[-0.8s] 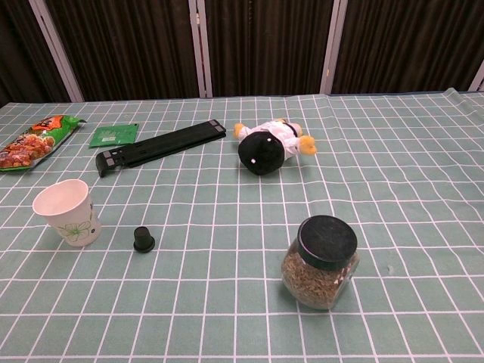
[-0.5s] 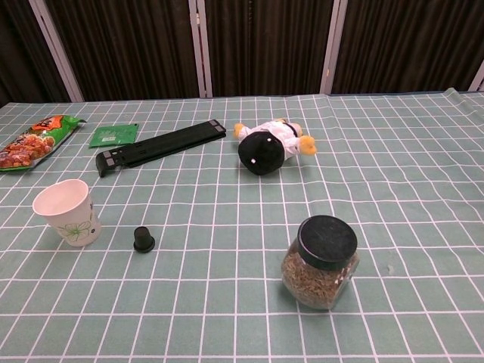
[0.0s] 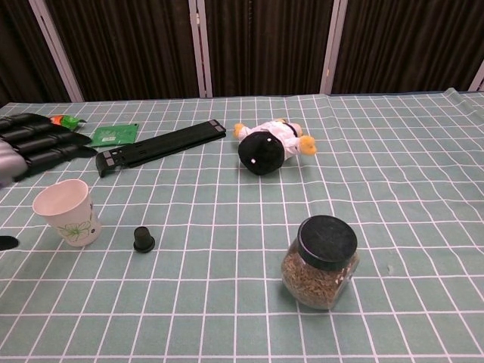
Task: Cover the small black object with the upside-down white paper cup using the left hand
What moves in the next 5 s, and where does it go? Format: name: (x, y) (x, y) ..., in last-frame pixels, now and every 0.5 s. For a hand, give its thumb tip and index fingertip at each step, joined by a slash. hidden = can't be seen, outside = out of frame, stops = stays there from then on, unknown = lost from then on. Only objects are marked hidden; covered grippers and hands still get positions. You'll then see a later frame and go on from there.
white paper cup with flower print: (69, 213) (69, 213) (67, 214) (70, 196) (71, 181) (68, 192) (64, 202) (63, 204) (62, 205) (60, 206) (64, 186)
left robot hand: (17, 243)/(97, 153) (44, 235)/(129, 176) (52, 233)/(116, 191) (61, 215)/(90, 177) (68, 191)/(75, 159) (64, 196)/(73, 153) (50, 210)/(81, 139) (44, 231)/(96, 152) (50, 238)/(101, 170) (58, 230)/(91, 185) (73, 207)/(92, 169)

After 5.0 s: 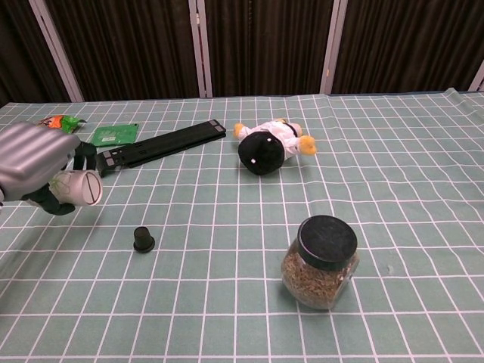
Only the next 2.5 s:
white paper cup with flower print: (64, 186) (94, 149) (143, 194) (146, 212) (141, 221) (140, 222)
left robot hand: (73, 207)/(92, 169) (105, 153)/(93, 111) (151, 196)/(143, 157) (154, 215)/(148, 175) (130, 204)/(126, 140) (27, 191)/(40, 89)

